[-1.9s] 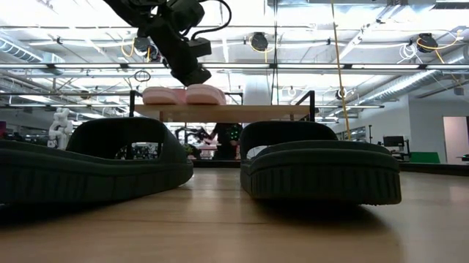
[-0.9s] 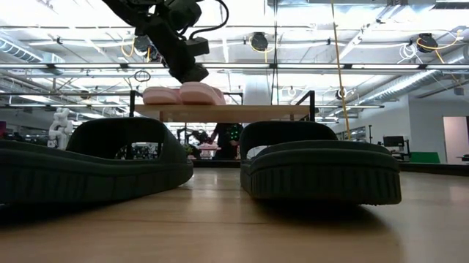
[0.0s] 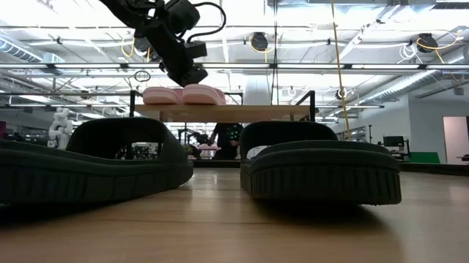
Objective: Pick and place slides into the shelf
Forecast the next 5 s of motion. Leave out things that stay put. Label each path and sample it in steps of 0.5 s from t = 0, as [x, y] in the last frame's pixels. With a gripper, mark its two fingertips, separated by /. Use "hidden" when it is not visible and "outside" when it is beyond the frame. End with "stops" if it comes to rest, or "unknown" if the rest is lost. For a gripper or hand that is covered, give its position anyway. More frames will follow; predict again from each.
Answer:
robot's left gripper: [196, 93]/[201, 96] [195, 80]/[201, 83] [195, 80]/[201, 83] [199, 82]/[205, 84] [200, 79]/[205, 82] [195, 69]/[200, 72] [167, 42]/[172, 44] [159, 19]/[161, 12] [136, 42]/[135, 28] [114, 98]/[110, 91] [113, 128]/[108, 131]
robot's right gripper: outside outside outside outside outside outside outside outside outside outside/[351, 1] outside/[351, 3]

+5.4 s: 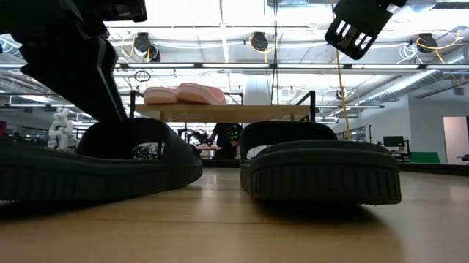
black slide sandal: [99, 163] [103, 163] [107, 163] [126, 123] [180, 43] [228, 37] [246, 56] [247, 71] [243, 86] stops
robot's left gripper: [125, 127]/[120, 131] [129, 132]/[121, 137] [152, 135]/[150, 142] [157, 135]/[157, 135] [193, 27]/[193, 27] [231, 14]/[231, 14] [245, 47]/[245, 47] [245, 77]/[245, 77] [241, 84]/[241, 84] stops
robot's right gripper: outside/[345, 7] outside/[345, 7] outside/[345, 7] outside/[345, 7] outside outside outside outside outside stops

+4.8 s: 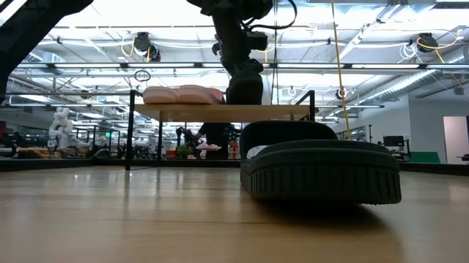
robot's left gripper: [242, 86]/[242, 86] [242, 86]/[242, 87] [241, 88]/[242, 90] [242, 89]/[244, 91] [242, 90]/[244, 92] [242, 91]/[245, 93] [240, 90]/[247, 94] [245, 77]/[252, 83] [209, 20]/[217, 24] outside outside
robot's right gripper: outside outside outside outside outside outside outside outside outside [369, 8]/[346, 31] [339, 31]/[316, 55]

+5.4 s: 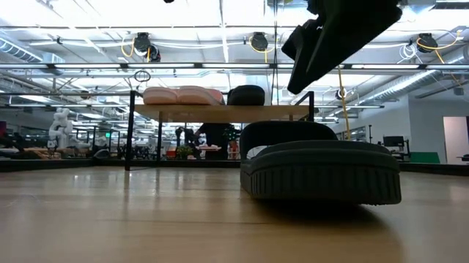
black slide sandal: [320, 164] [320, 163] [327, 163] [322, 162] [320, 162] [306, 155] [293, 148] [291, 117] [286, 41] [270, 20] [265, 42]
robot's left gripper: [170, 4]/[173, 4] [170, 4]/[173, 4] [170, 4]/[172, 4] [170, 4]/[172, 4] [170, 4]/[173, 4] [170, 4]/[173, 4] [170, 4]/[173, 4] [170, 4]/[173, 4] [171, 3]/[173, 4] [172, 7]/[174, 10] [169, 21]/[171, 26]
robot's right gripper: [318, 71]/[302, 83] [313, 116]/[298, 119] [297, 126]/[286, 122] [293, 125]/[284, 119] [296, 137]/[288, 130] [282, 130]/[279, 124] [279, 131]/[279, 131] [282, 97]/[282, 97] [283, 18]/[283, 18] outside [276, 32]/[276, 32]

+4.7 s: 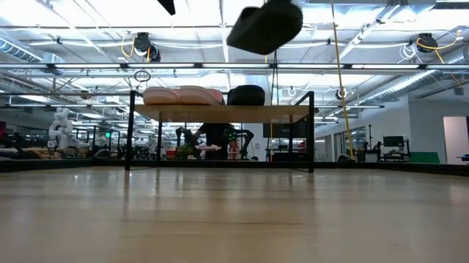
black slide sandal: [265, 27] [265, 52] [275, 65] [281, 91] [282, 93] [283, 95] [286, 97] stops
robot's left gripper: [172, 12]/[174, 16] [164, 27]/[166, 32] [153, 38]/[156, 43] [152, 41]/[155, 46] [155, 41]/[158, 47] [155, 42]/[158, 47] [155, 42]/[158, 47] [155, 42]/[158, 47] [155, 42]/[158, 47] [155, 42]/[158, 47] [144, 45]/[147, 51]
robot's right gripper: [277, 16]/[277, 16] [278, 39]/[278, 39] [285, 52]/[285, 52] [288, 77]/[288, 77] [289, 84]/[289, 84] [289, 85]/[289, 85] [293, 95]/[293, 95] [288, 96]/[290, 94] [289, 89]/[292, 87] [289, 86]/[291, 83] [289, 67]/[292, 65]

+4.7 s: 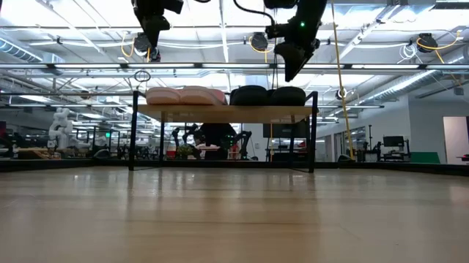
robot's left gripper: [153, 43]/[155, 48] [134, 43]/[138, 49] outside outside outside [101, 24]/[97, 10] [119, 31]/[112, 16] [116, 50]/[111, 38] [124, 79]/[121, 69] [127, 93]/[124, 84] [126, 100]/[122, 93]
robot's right gripper: [289, 79]/[292, 77] [286, 51]/[289, 51] outside outside outside outside/[361, 1] [387, 3]/[378, 14] [386, 11]/[378, 22] [387, 1]/[378, 13] [373, 43]/[367, 53] [375, 63]/[369, 72]

